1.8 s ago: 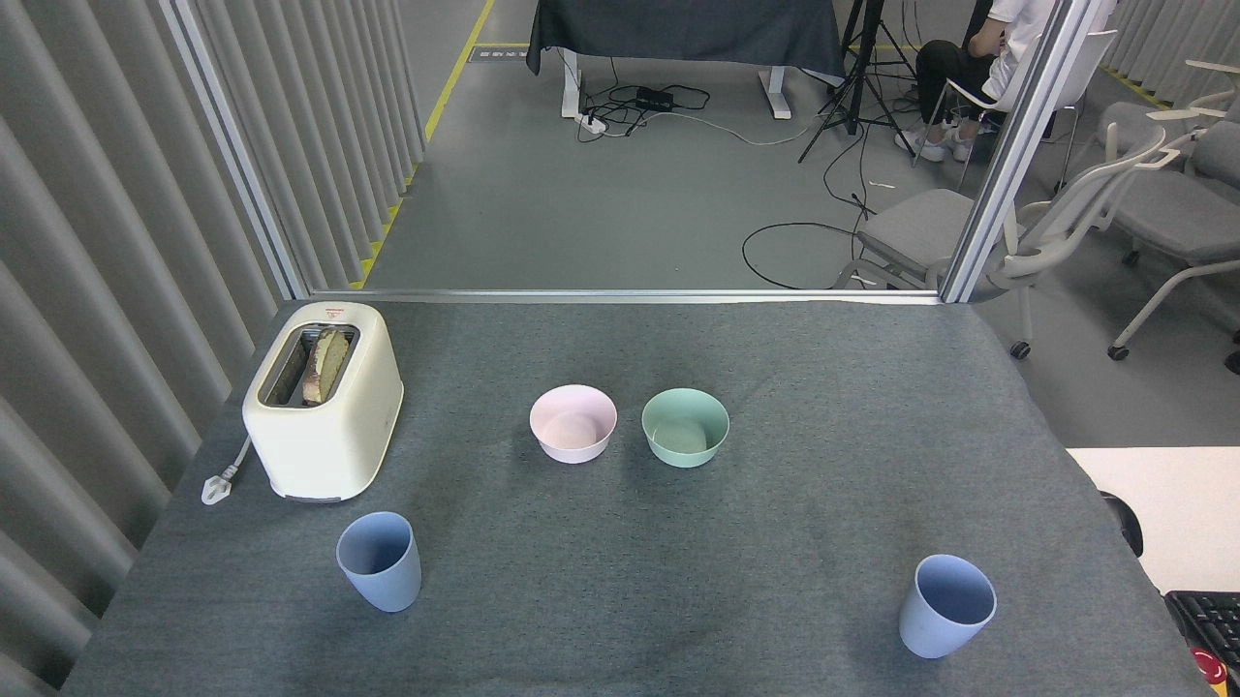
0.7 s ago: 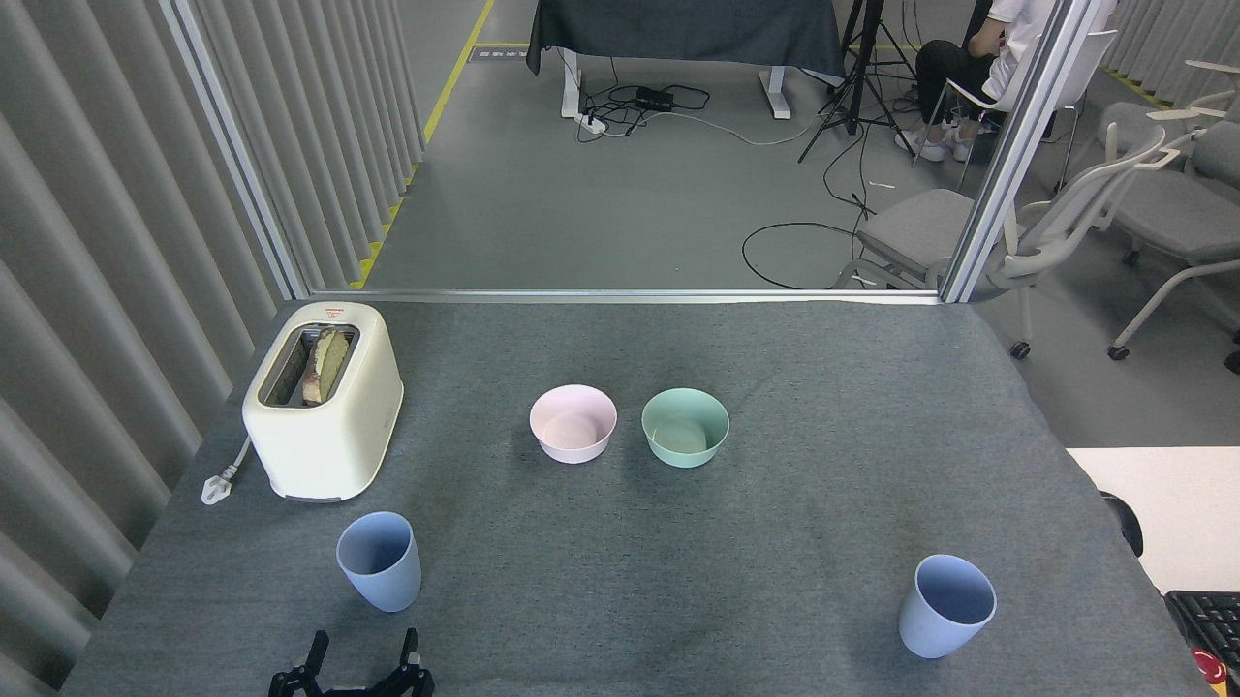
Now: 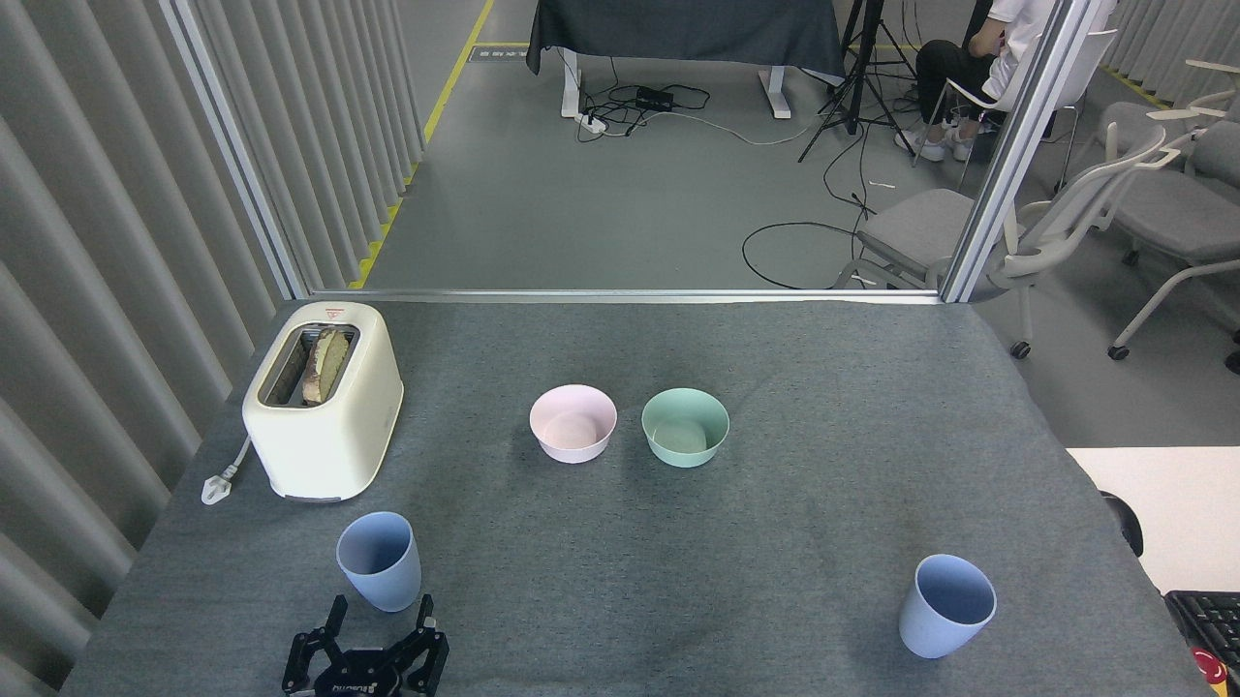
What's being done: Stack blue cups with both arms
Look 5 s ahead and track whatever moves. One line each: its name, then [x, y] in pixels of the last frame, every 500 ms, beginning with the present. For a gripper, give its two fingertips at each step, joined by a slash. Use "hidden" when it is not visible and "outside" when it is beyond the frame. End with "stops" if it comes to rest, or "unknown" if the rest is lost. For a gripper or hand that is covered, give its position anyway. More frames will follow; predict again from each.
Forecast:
blue cup: [380, 562] [380, 562] [385, 553] [451, 552] [554, 578] [612, 598] [598, 600] stops
robot's left gripper: [340, 594]/[420, 591] [344, 574]/[422, 570] [360, 542]/[420, 539] [413, 529]/[470, 534] [591, 556]/[646, 580] [580, 569]/[651, 600] [561, 579]/[633, 611] [484, 630]/[561, 659] outside outside outside
robot's right gripper: outside outside outside outside outside outside outside outside outside outside [997, 643]/[915, 650]

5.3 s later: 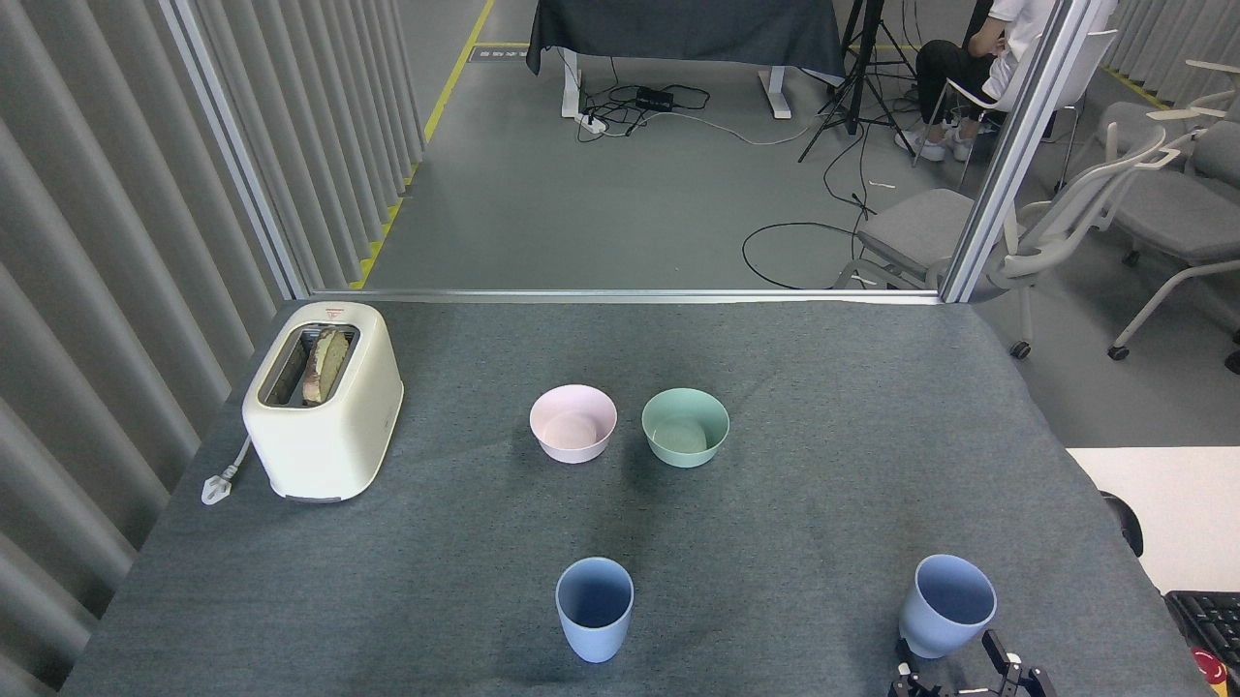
blue cup: [945, 606] [943, 601] [938, 587] [807, 514] [619, 534] [587, 551] [600, 561] [603, 573] [598, 585] stops
robot's right gripper: [990, 629]/[909, 637] [980, 602]/[903, 610] [959, 582]/[905, 588] [784, 454]/[733, 471] [641, 513]/[587, 545] [604, 532]/[547, 566] [627, 543]/[571, 575] [644, 552]/[571, 592] [684, 473]/[596, 507] [953, 631]/[866, 639] outside

